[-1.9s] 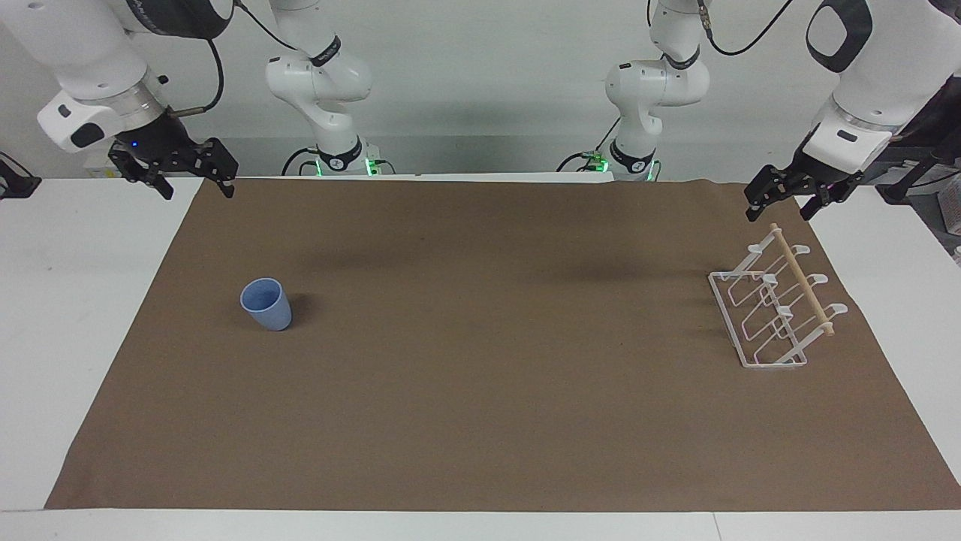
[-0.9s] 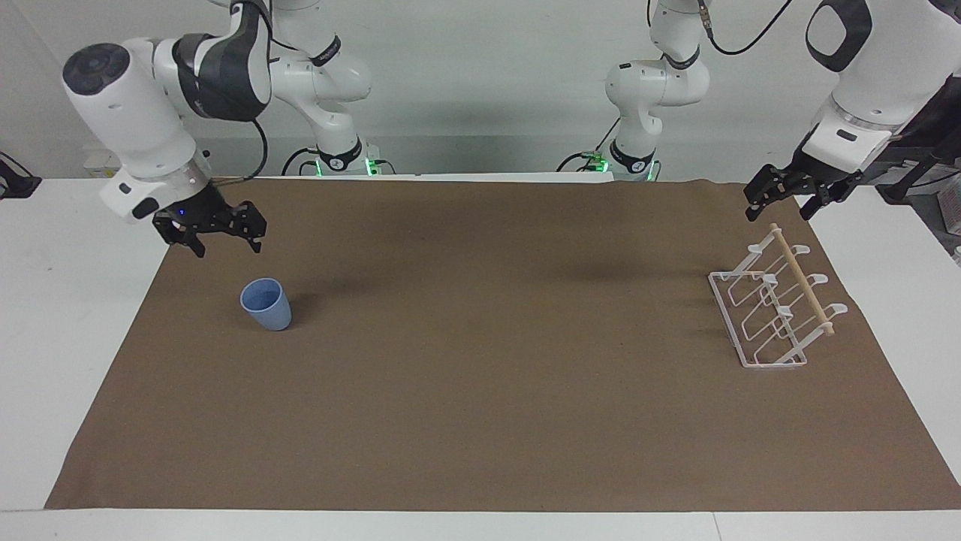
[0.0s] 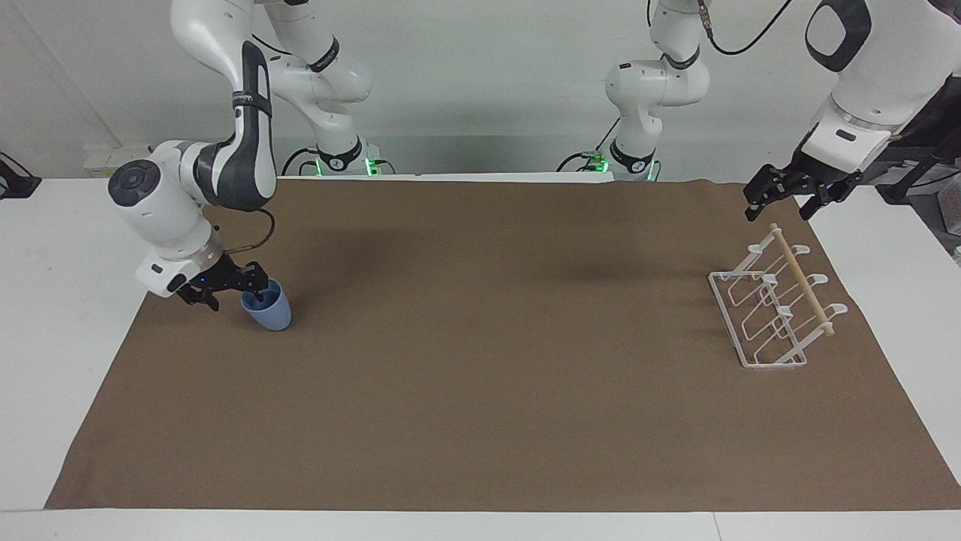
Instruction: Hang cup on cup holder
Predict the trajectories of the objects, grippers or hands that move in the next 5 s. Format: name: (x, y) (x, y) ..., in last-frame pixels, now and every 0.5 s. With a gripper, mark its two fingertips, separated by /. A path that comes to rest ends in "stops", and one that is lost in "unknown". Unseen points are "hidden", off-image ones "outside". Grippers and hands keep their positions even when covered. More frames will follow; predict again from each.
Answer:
blue cup: (266, 304) (268, 303) (276, 295) (351, 262) (451, 230) (499, 224) (509, 224) (514, 224) stops
robot's left gripper: (753, 215)/(804, 214) (755, 215)/(806, 213) (755, 215)/(806, 213) (753, 213)/(803, 211) (714, 223)/(743, 202) (633, 254)/(629, 222) (568, 267)/(560, 229) (536, 251)/(533, 213) (529, 248)/(526, 210) (520, 246)/(516, 215) (520, 246)/(516, 215)
robot's right gripper: (219, 307)/(261, 298) (237, 313)/(259, 308) (249, 308)/(252, 308) (339, 272)/(341, 270) (441, 236)/(443, 235) (494, 232)/(495, 232) (499, 233)/(500, 232) (504, 233)/(505, 233) stops

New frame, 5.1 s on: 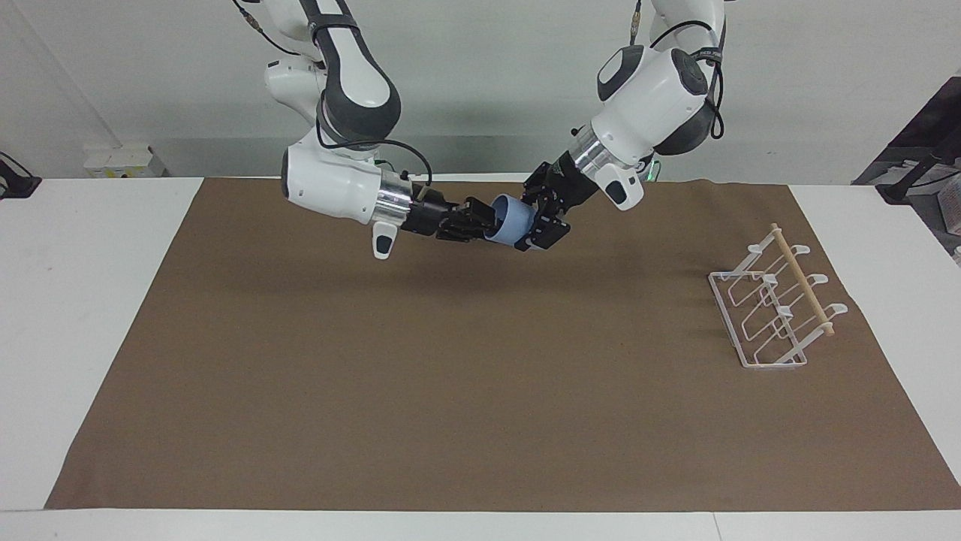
blue cup: (518, 222) (569, 236) (679, 251) (783, 252) (806, 276) (805, 295) (805, 300) (801, 312) (784, 321) (763, 326) (763, 326)
robot's left gripper: (521, 246)/(516, 215) (569, 259)/(565, 228) (687, 268)/(682, 235) (795, 272)/(786, 237) (815, 301)/(812, 264) (817, 316)/(814, 279) (813, 323)/(810, 287) (811, 334)/(810, 298) (800, 336)/(800, 293) (804, 332)/(802, 287) (801, 312)/(806, 265)
robot's right gripper: (499, 237)/(510, 230) (367, 265)/(400, 252) (250, 255)/(300, 251) (183, 188)/(240, 191) stops

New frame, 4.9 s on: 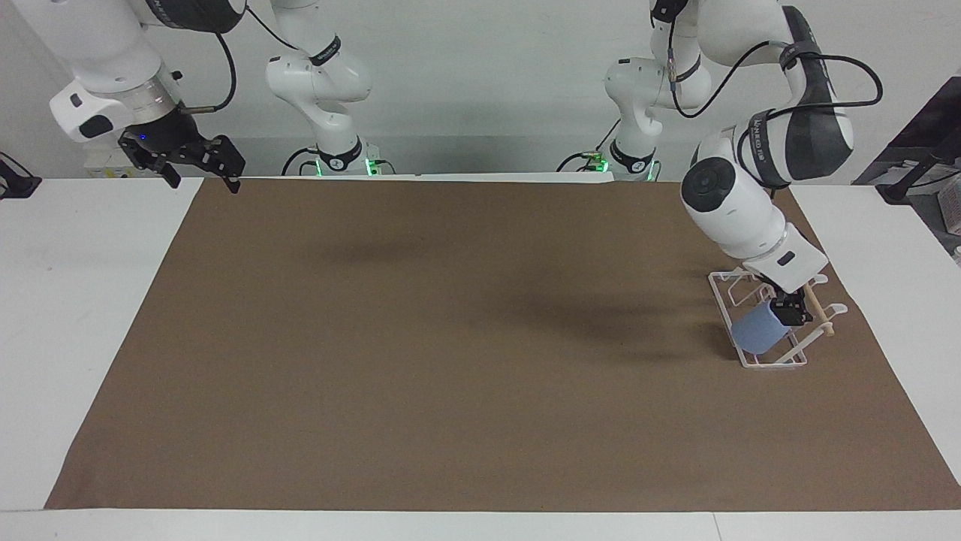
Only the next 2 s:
robot's left gripper: (808, 315)/(811, 268) (751, 289)/(771, 248) (752, 247)/(797, 227) (757, 220)/(810, 215) (756, 218)/(809, 214)

